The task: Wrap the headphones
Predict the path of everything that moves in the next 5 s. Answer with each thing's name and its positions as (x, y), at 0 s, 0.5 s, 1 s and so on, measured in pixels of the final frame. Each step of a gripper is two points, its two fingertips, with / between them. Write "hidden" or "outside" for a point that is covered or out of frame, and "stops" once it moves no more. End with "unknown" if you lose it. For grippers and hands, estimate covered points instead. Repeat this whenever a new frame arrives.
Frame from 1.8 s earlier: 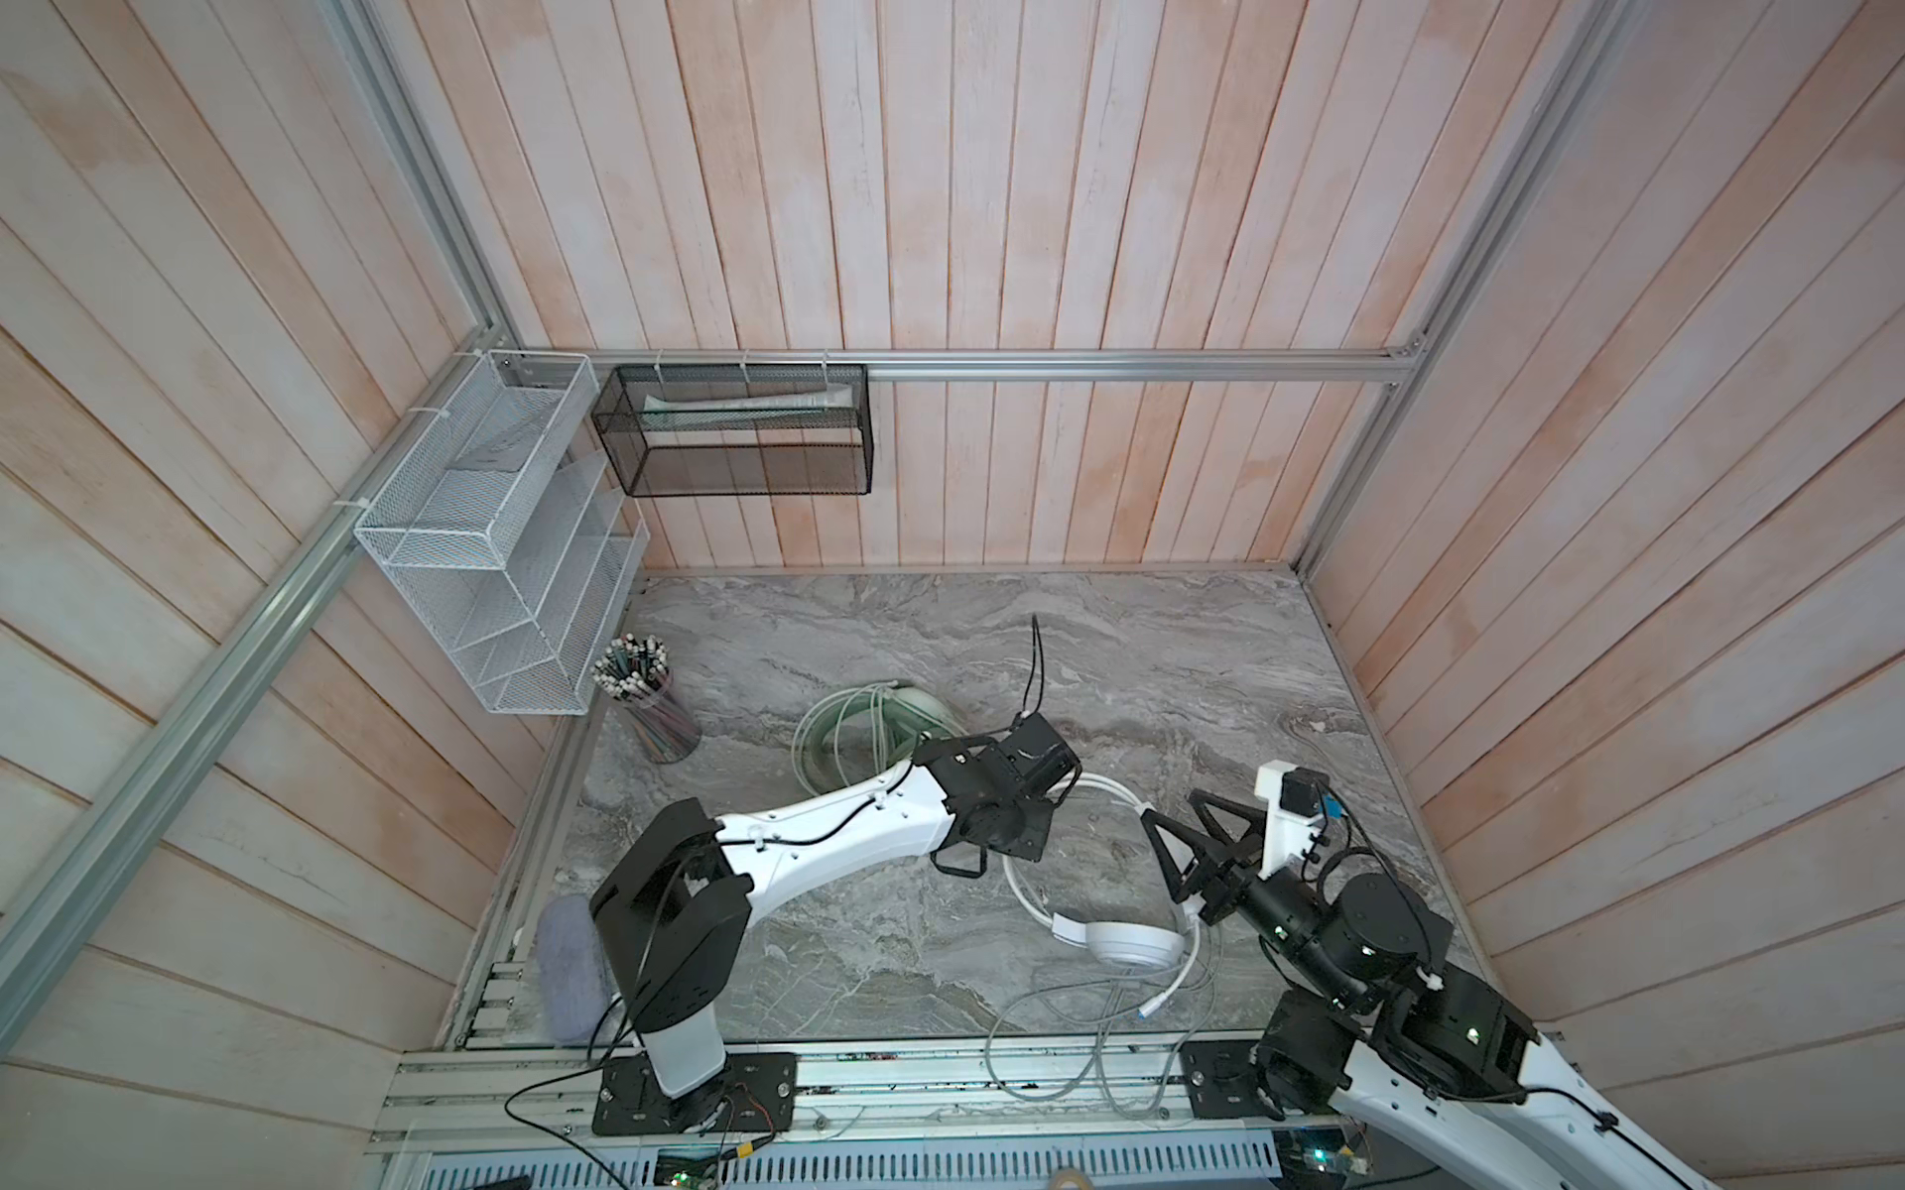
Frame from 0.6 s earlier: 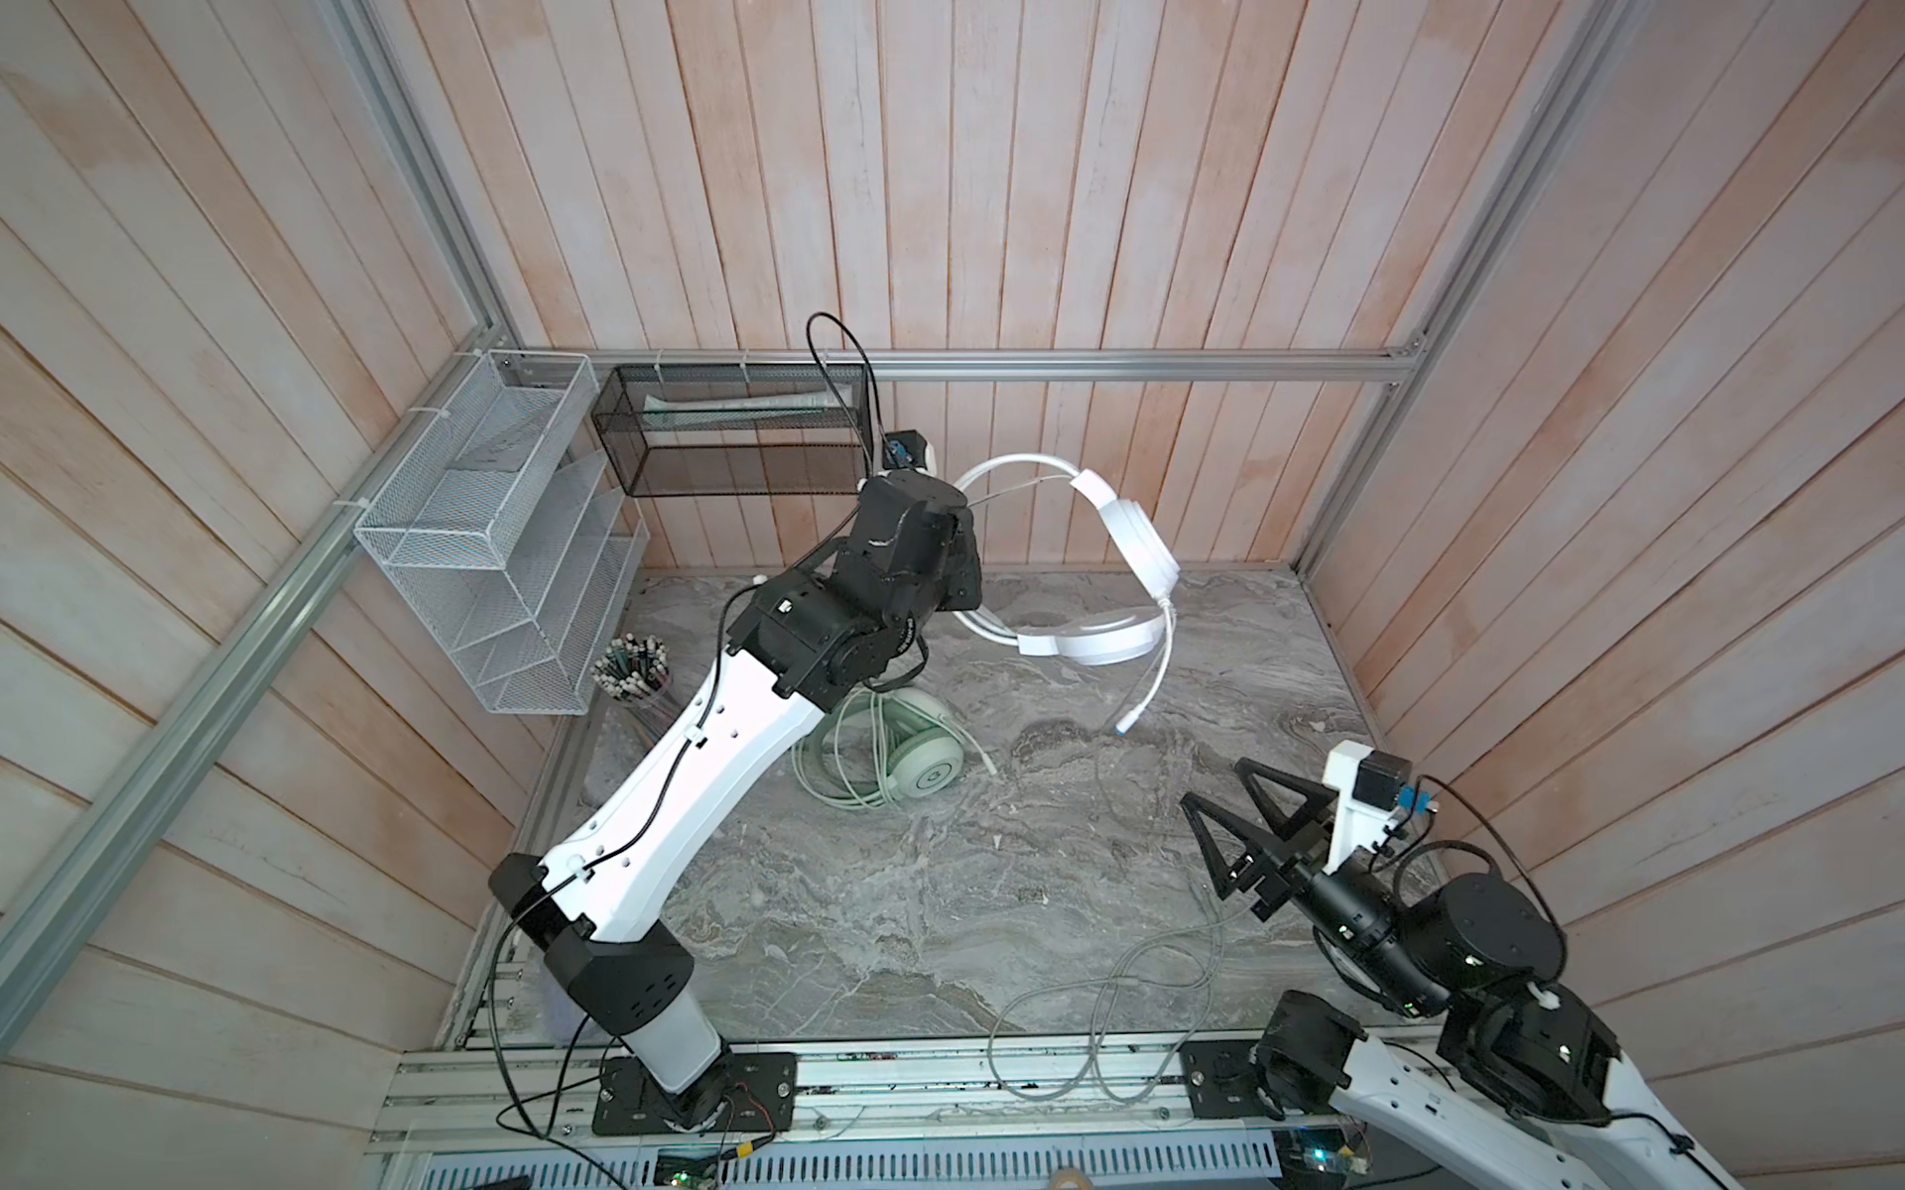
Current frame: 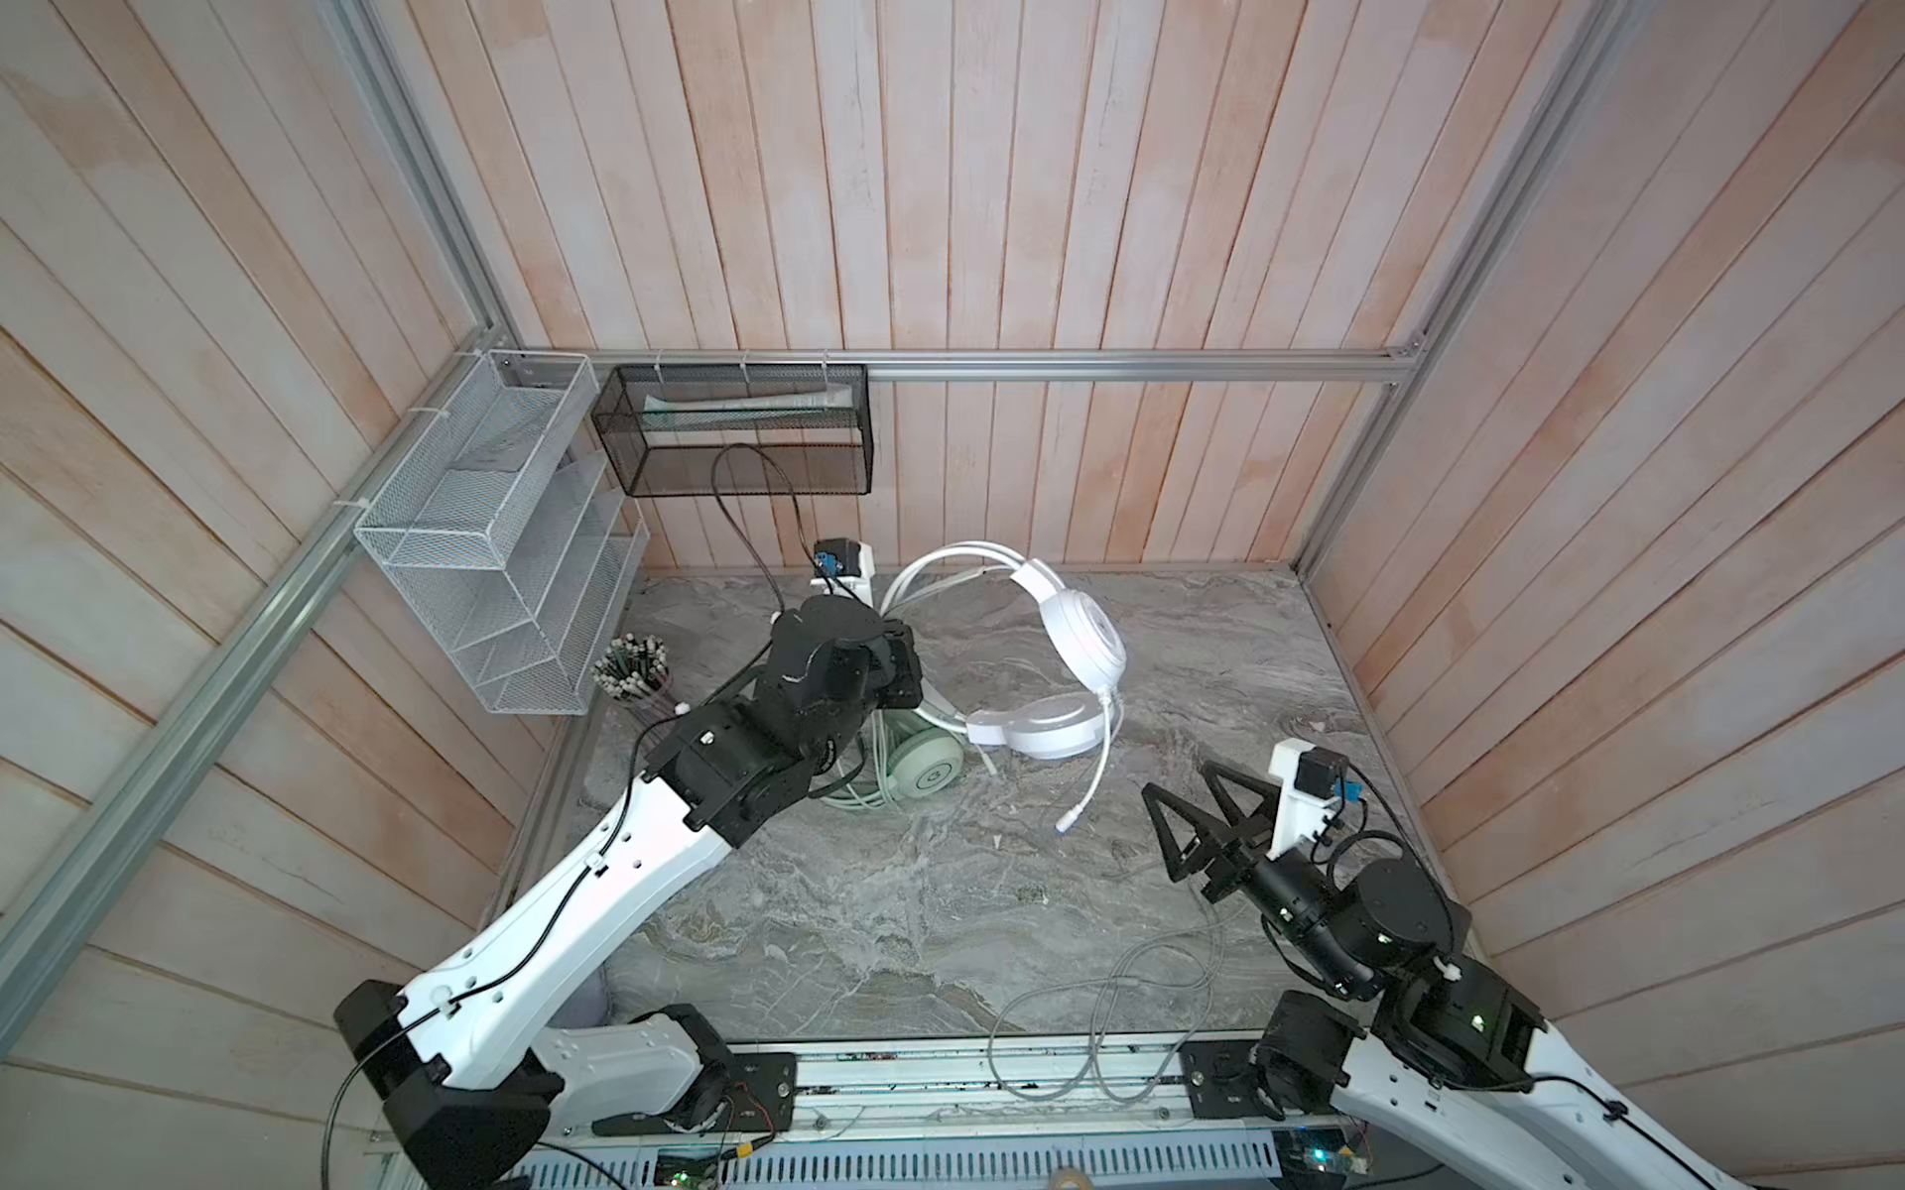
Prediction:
white wired headphones: (1021, 663) (1016, 663) (999, 652) (968, 626) (954, 615) (956, 616) (956, 621) (958, 645) (955, 711) (960, 790) (978, 821)
left gripper: (911, 640)/(914, 663) (903, 640)/(906, 666) (892, 632)/(895, 657) (867, 621)/(870, 643) (858, 616)/(861, 637) (862, 616)/(865, 637) (864, 621)/(867, 642) (865, 647)/(871, 668) (866, 696)/(871, 717) (871, 744)/(872, 766) (884, 753)/(884, 776)
right gripper: (1146, 785)/(1205, 765) (1131, 790)/(1193, 770) (1100, 809)/(1161, 784) (1078, 823)/(1134, 797) (1070, 827)/(1123, 802) (1071, 819)/(1116, 801) (1064, 810)/(1079, 801) (1027, 826)/(1040, 822) (1045, 808)/(1055, 803) (1073, 751)/(1082, 745) (1067, 710)/(1076, 704)

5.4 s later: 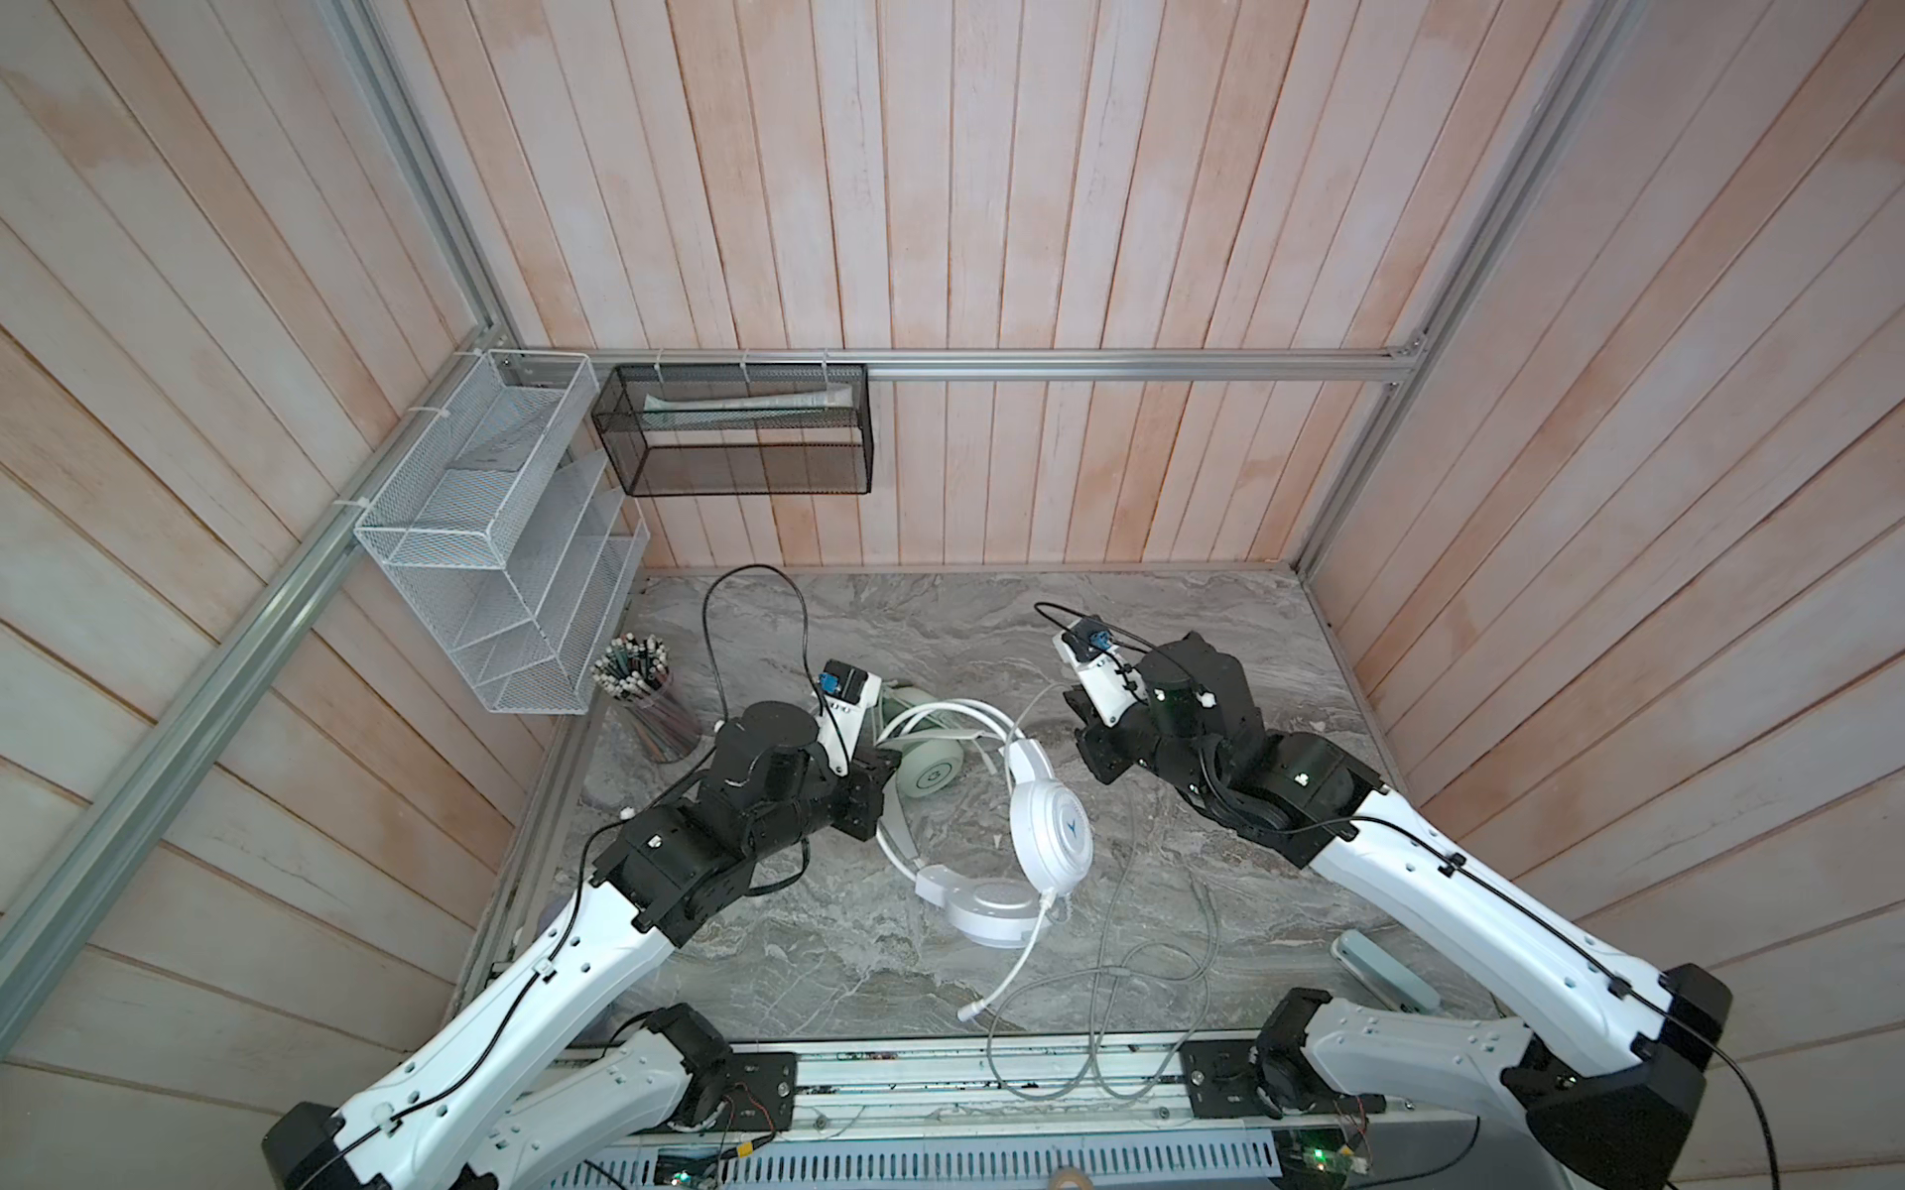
white wired headphones: (991, 833) (991, 755) (993, 688) (999, 662) (1006, 637) (1006, 636) (1006, 632) (1002, 622) (979, 594) (960, 621) (952, 644)
left gripper: (896, 753)/(896, 776) (896, 701)/(898, 720) (897, 658)/(900, 672) (904, 644)/(907, 657) (911, 631)/(914, 643) (911, 630)/(914, 642) (911, 627)/(914, 639) (906, 623)/(910, 636) (882, 611)/(889, 630) (867, 635)/(876, 656) (861, 653)/(870, 674)
right gripper: (1066, 696)/(1075, 690) (1056, 746)/(1076, 733) (1044, 788)/(1074, 770) (1025, 803)/(1058, 781) (1006, 818)/(1042, 791) (1004, 820)/(1028, 802) (1010, 816)/(1021, 810) (1007, 831)/(1016, 825) (966, 896)/(975, 888) stops

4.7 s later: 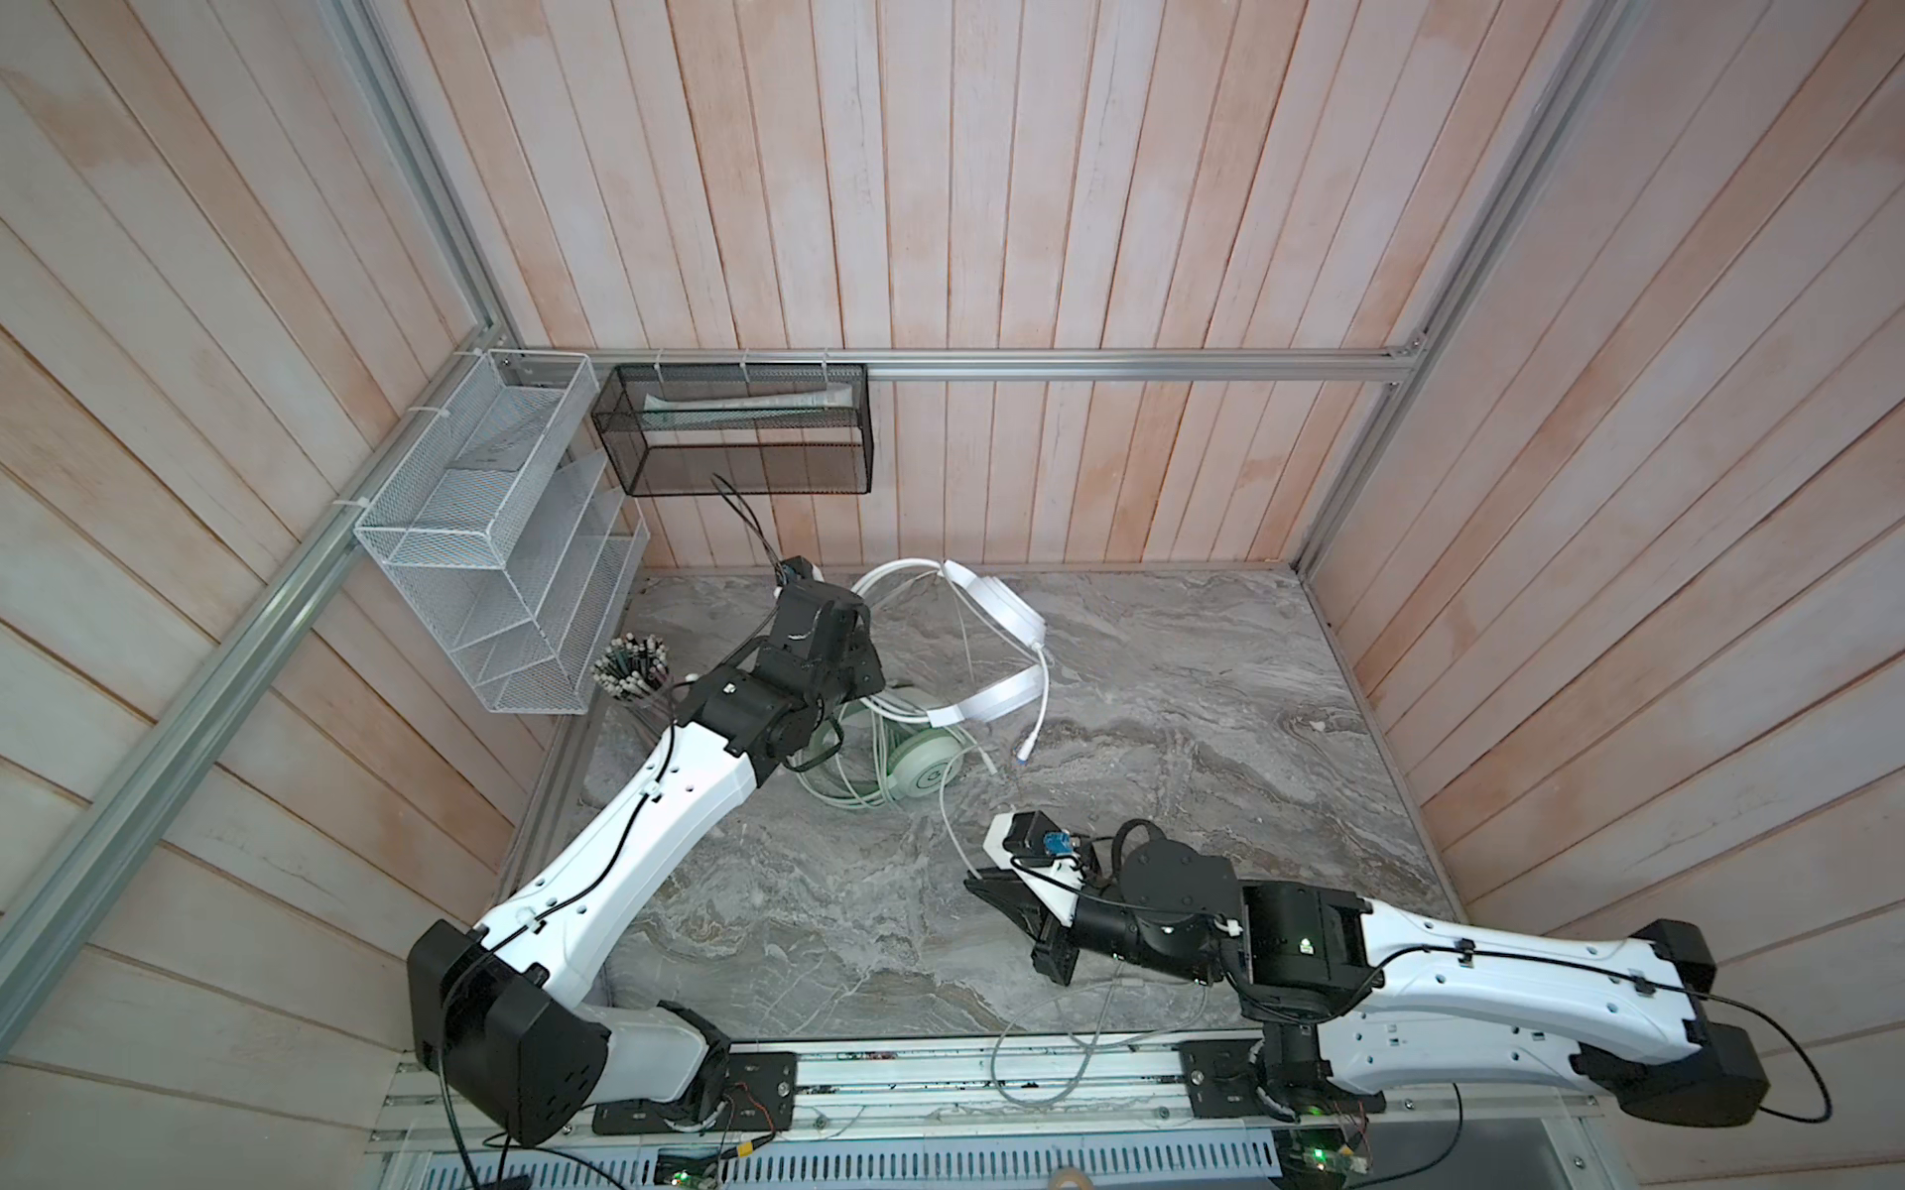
white wired headphones: (952, 646) (952, 643) (956, 644) (959, 645) (960, 640) (948, 607) (935, 584) (951, 640) (961, 730) (970, 821) (983, 830)
left gripper: (863, 654)/(872, 675) (860, 652)/(869, 672) (864, 653)/(873, 673) (867, 654)/(876, 675) (867, 650)/(876, 671) (859, 630)/(867, 650) (854, 619)/(860, 638) (867, 659)/(875, 679) (888, 723)/(890, 744) (908, 788)/(905, 809) (922, 791)/(916, 812)
right gripper: (964, 884)/(970, 875) (964, 904)/(973, 895) (968, 909)/(977, 899) (971, 914)/(980, 902) (974, 918)/(983, 906) (969, 950)/(977, 938) (926, 996)/(932, 984) (935, 960)/(941, 948) (984, 911)/(990, 900) (1033, 863)/(1039, 851) (1010, 828)/(1019, 819)

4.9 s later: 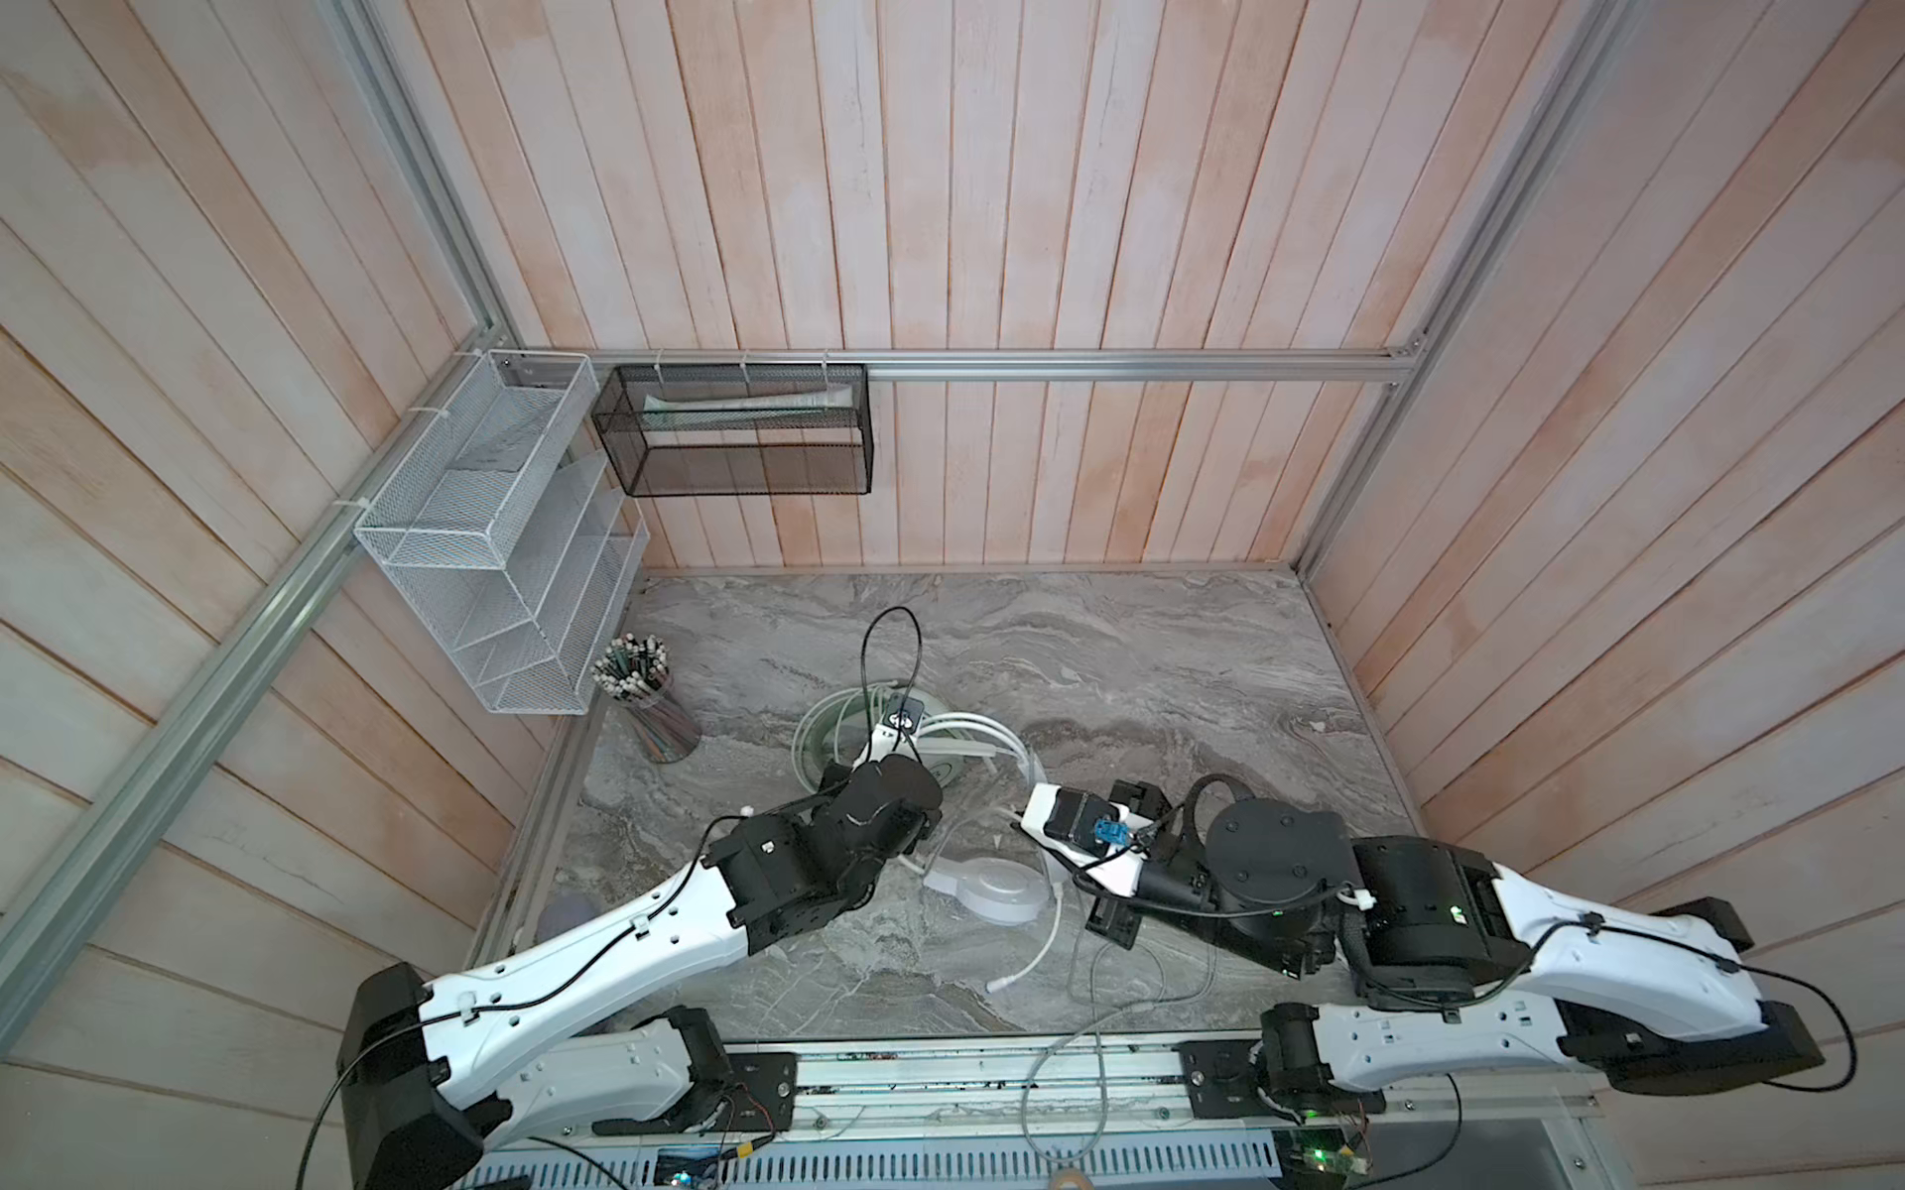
white wired headphones: (982, 830) (988, 833) (985, 851) (979, 845) (976, 838) (994, 812) (975, 709) (972, 638) (984, 612) (988, 604) (947, 555)
left gripper: (923, 791)/(917, 812) (920, 791)/(914, 812) (902, 800)/(899, 824) (882, 786)/(880, 810) (866, 772)/(866, 795) (891, 741)/(891, 757) (874, 675)/(876, 688) (877, 627)/(880, 641) (890, 607)/(893, 621) (895, 603)/(898, 618) (857, 578)/(863, 593)
right gripper: (1012, 824)/(1021, 815) (997, 851)/(1006, 842) (1086, 735)/(1092, 726) (1069, 730)/(1077, 723) (1053, 724)/(1063, 718) (1059, 727)/(1076, 714) (1049, 783)/(1081, 753) (1040, 823)/(1084, 786) (1028, 817)/(1068, 791) (1009, 812)/(1027, 801) (960, 895)/(969, 886)

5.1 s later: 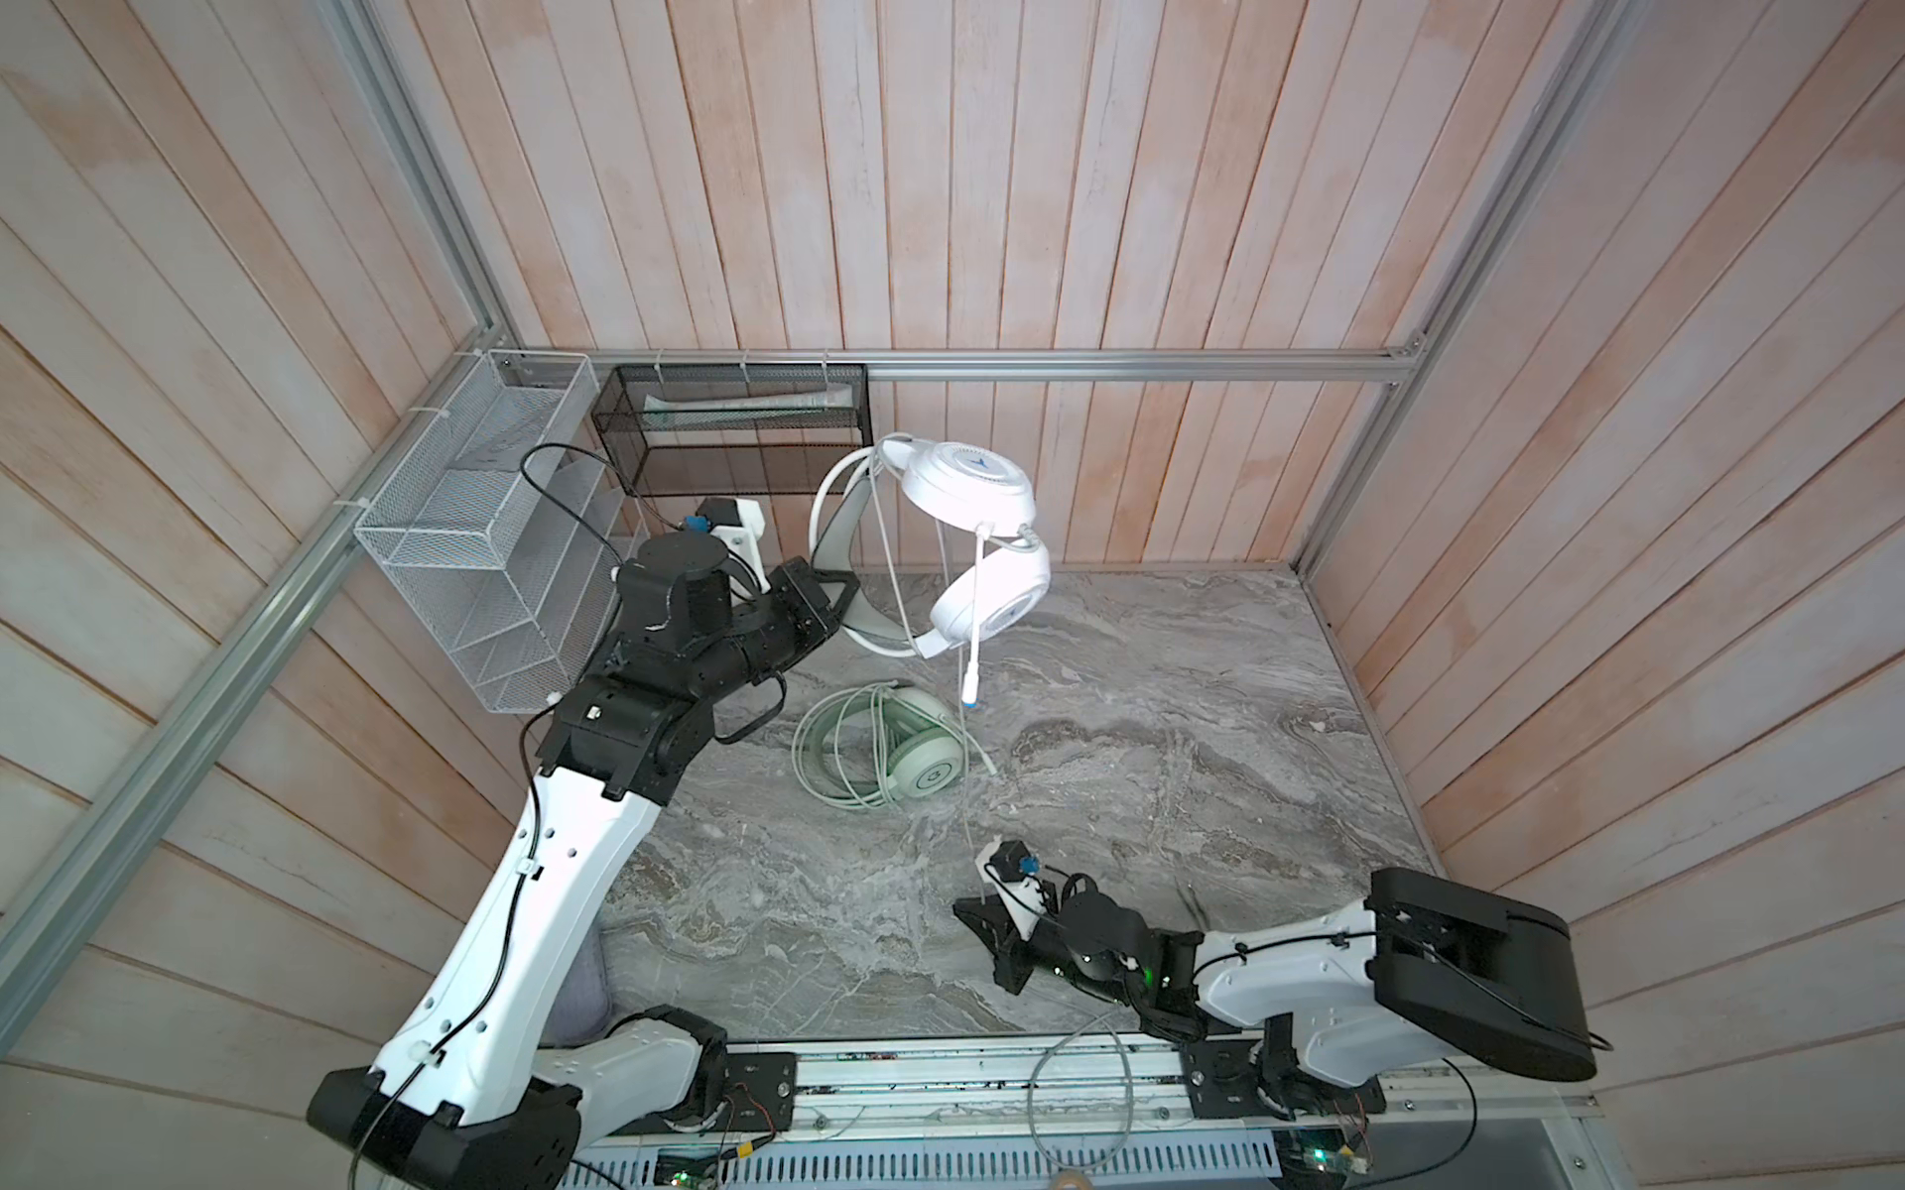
white wired headphones: (941, 547) (930, 569) (951, 668) (958, 763) (951, 807) (954, 817) (957, 805) (971, 778) (1003, 773) (999, 794) (1008, 730)
left gripper: (851, 574)/(857, 589) (847, 600)/(855, 619) (890, 665)/(892, 686) (900, 736)/(899, 757) (882, 776)/(881, 797) (878, 782)/(876, 803) (862, 771)/(863, 792) (855, 730)/(858, 748) (884, 699)/(887, 714) (876, 716)/(879, 731) (881, 670)/(884, 685)
right gripper: (952, 907)/(961, 898) (908, 933)/(915, 922) (942, 882)/(948, 870) (1015, 775)/(1022, 765) (1055, 696)/(1064, 687) (1056, 680)/(1065, 671) (1045, 694)/(1056, 685) (1040, 709)/(1055, 697) (1046, 715)/(1068, 698) (1043, 724)/(1069, 706) (1025, 770)/(1058, 742)

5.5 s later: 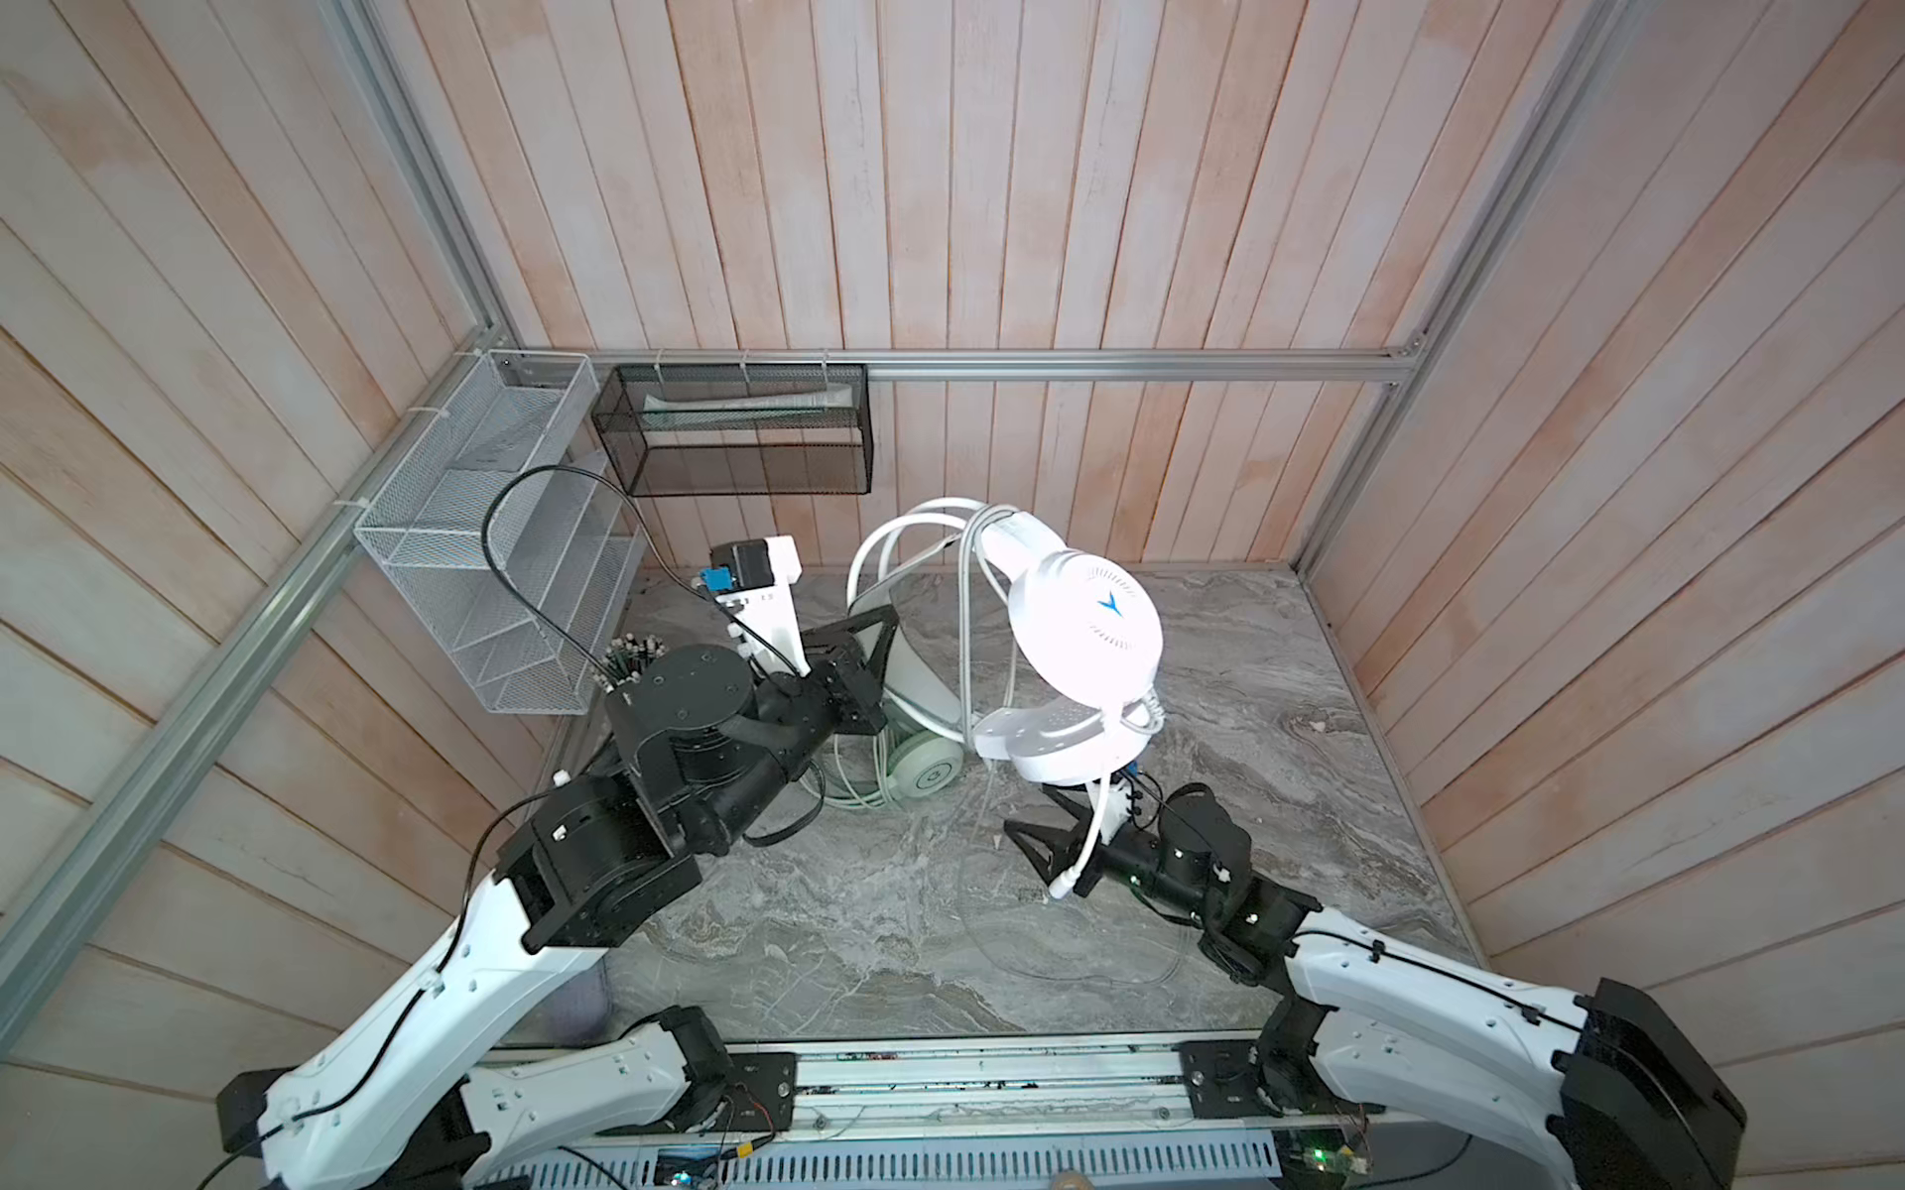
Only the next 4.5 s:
white wired headphones: (1021, 646) (1041, 618) (1051, 607) (1042, 601) (985, 544) (946, 564) (917, 604) (929, 641) (960, 676) (995, 752)
left gripper: (893, 607)/(896, 622) (913, 585)/(916, 599) (923, 580)/(926, 595) (920, 574)/(923, 589) (869, 547)/(875, 565) (848, 582)/(855, 602) (833, 628)/(842, 649) (845, 645)/(854, 666) (880, 668)/(884, 688) (934, 733)/(931, 753)
right gripper: (1003, 824)/(1045, 785) (988, 849)/(1025, 808) (979, 842)/(1015, 815) (952, 857)/(970, 842) (917, 901)/(926, 892) (877, 976)/(883, 965) (863, 1020)/(866, 1009) (908, 990)/(911, 979) (944, 919)/(948, 910) (990, 756)/(998, 747)

